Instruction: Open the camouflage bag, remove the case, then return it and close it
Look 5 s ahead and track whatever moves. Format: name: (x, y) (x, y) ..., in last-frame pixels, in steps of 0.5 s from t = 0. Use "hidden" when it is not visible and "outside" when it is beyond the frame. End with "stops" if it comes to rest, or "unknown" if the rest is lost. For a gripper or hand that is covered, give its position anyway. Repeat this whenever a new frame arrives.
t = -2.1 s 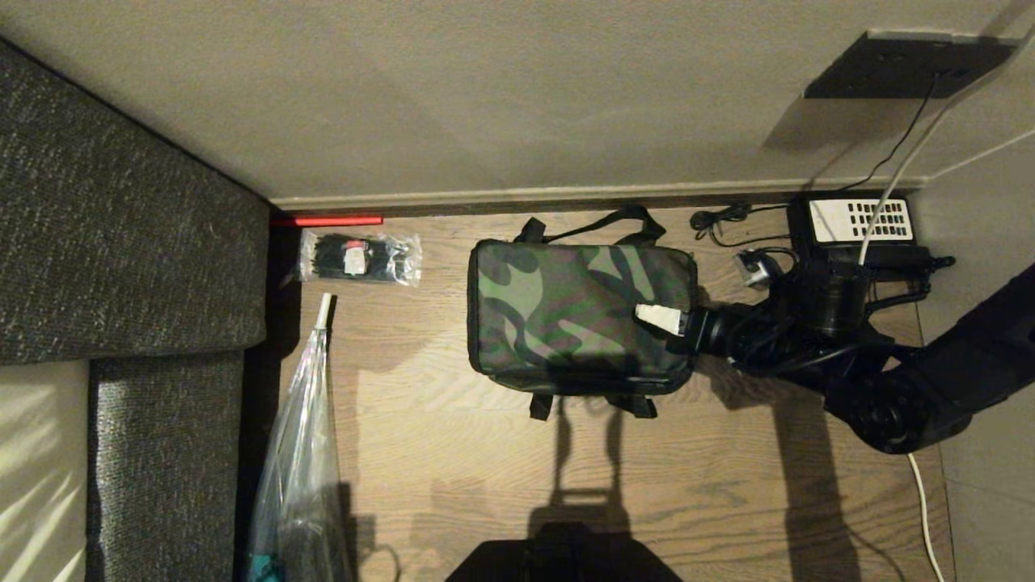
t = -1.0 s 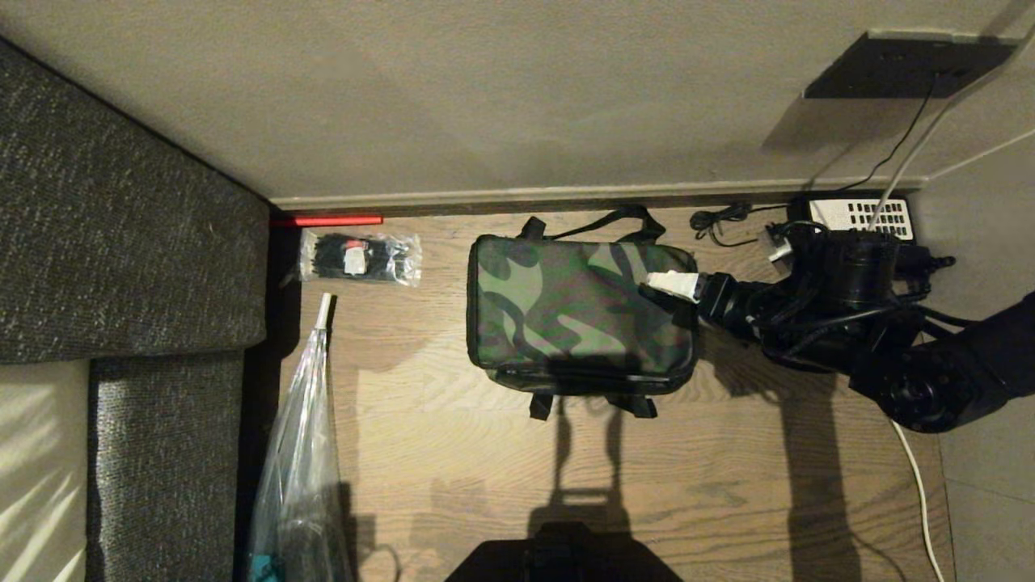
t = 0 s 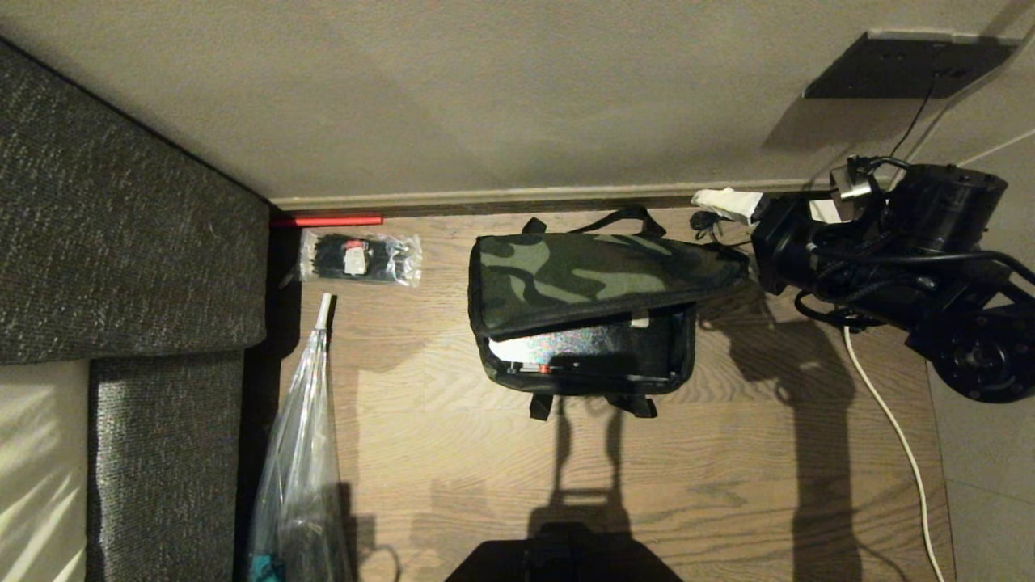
camouflage bag with red-lined lid: (590, 310) (592, 277) (593, 257) stops
robot's right gripper: (730, 227) (745, 185) (747, 175) (743, 199) (756, 224) (813, 347) (988, 478) outside outside outside outside

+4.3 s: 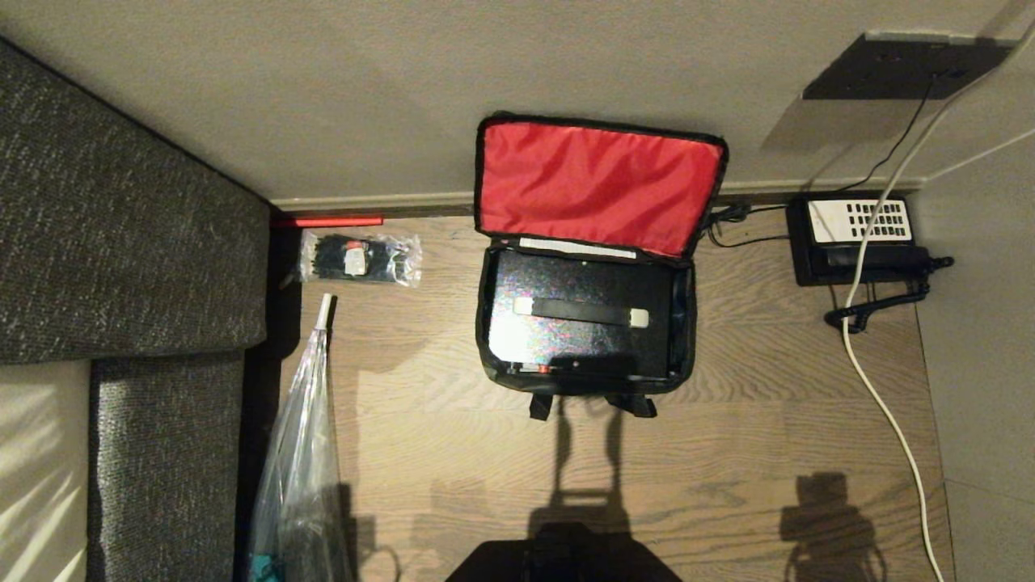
camouflage bag with red-lined lid: (593, 257) (593, 257) (593, 257) (593, 257) (593, 257) (593, 259) (589, 272) (585, 282) stops
black case with handle: (581, 315) (581, 315) (581, 315) (581, 315) (581, 315) (580, 317) (579, 325) (577, 332) stops

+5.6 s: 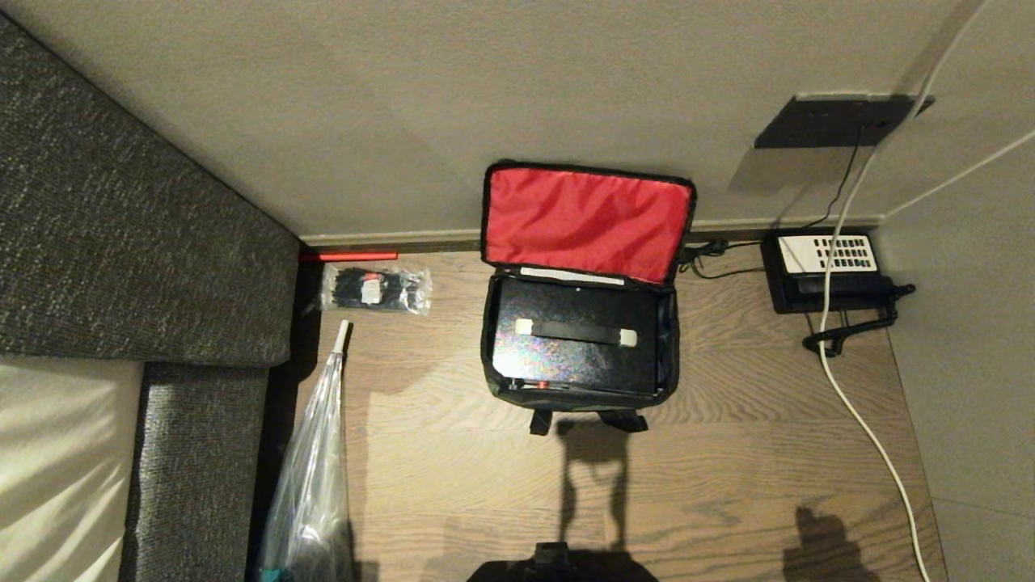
robot's right gripper: outside outside outside (903, 343) (682, 320) (649, 344) (654, 322) (597, 329) (618, 345) (616, 343) (614, 330)

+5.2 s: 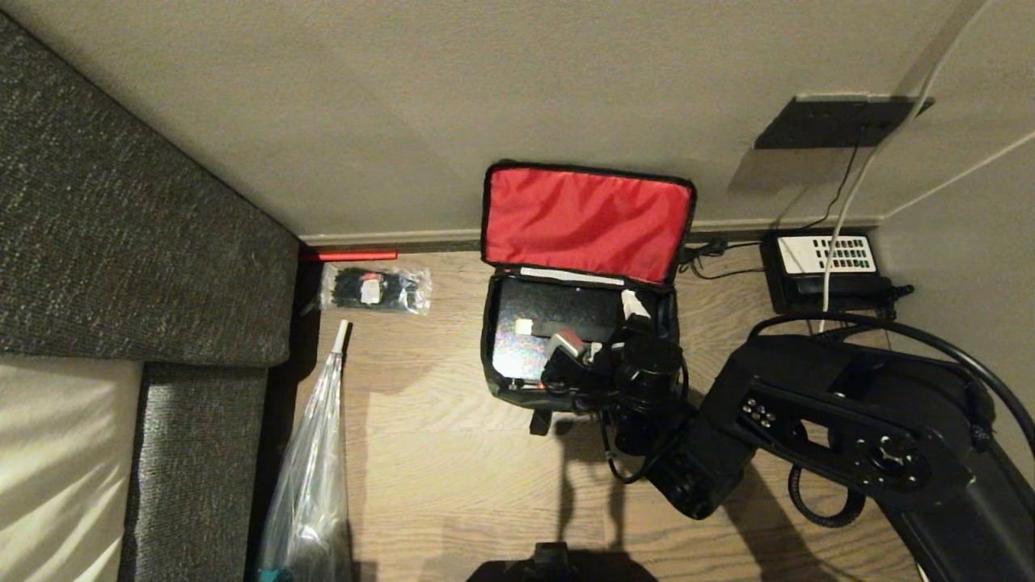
camouflage bag with red-lined lid: (584, 289) (582, 289) (582, 288) (582, 288) (588, 288) (599, 288) (598, 290) (592, 289) (601, 285) stops
black case with handle: (576, 338) (576, 336) (577, 334) (578, 333) (584, 334) (593, 336) (587, 341) (584, 339) (587, 327) (592, 313) (618, 300)
robot's right gripper: (615, 332) (615, 317) (621, 314) (622, 318) (621, 326) (621, 336) (611, 334) (603, 307) (614, 283) (617, 274) (649, 242)

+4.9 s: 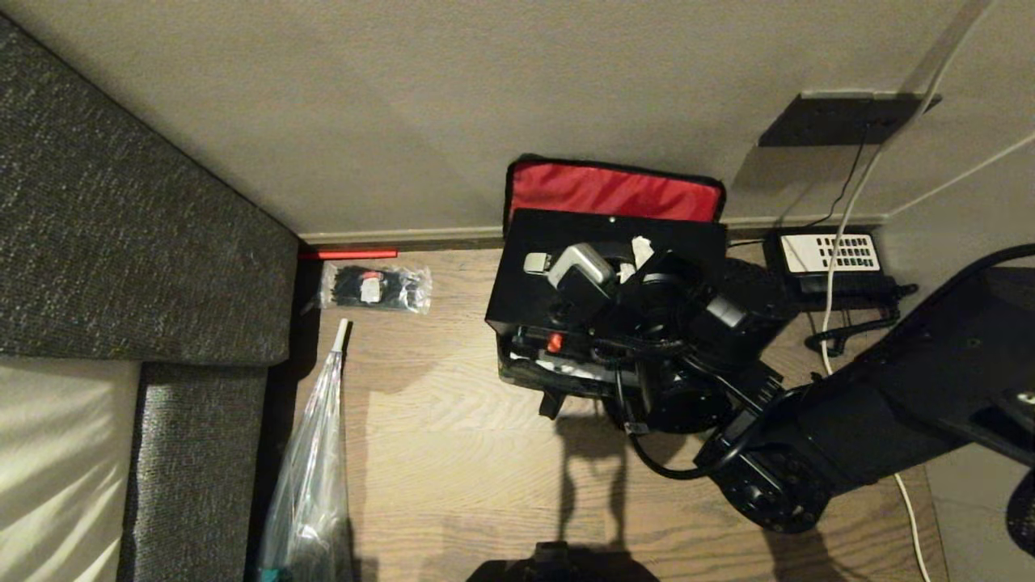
black case with handle: (603, 297) (659, 307) (746, 330) (817, 341) (885, 349) (858, 366) (823, 380) (800, 388) (799, 397) stops
robot's right gripper: (638, 244) (711, 249) (822, 286) (942, 288) (1021, 312) (999, 345) (919, 359) (872, 372) (856, 389) (841, 425) (875, 432)

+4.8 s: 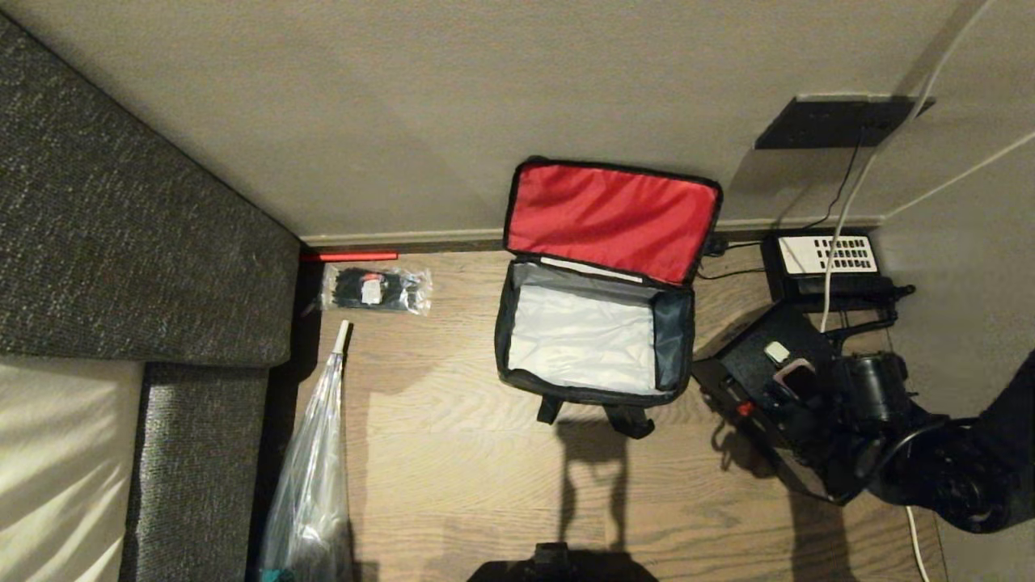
robot's right gripper: (849, 432) (946, 446) outside outside outside outside stops

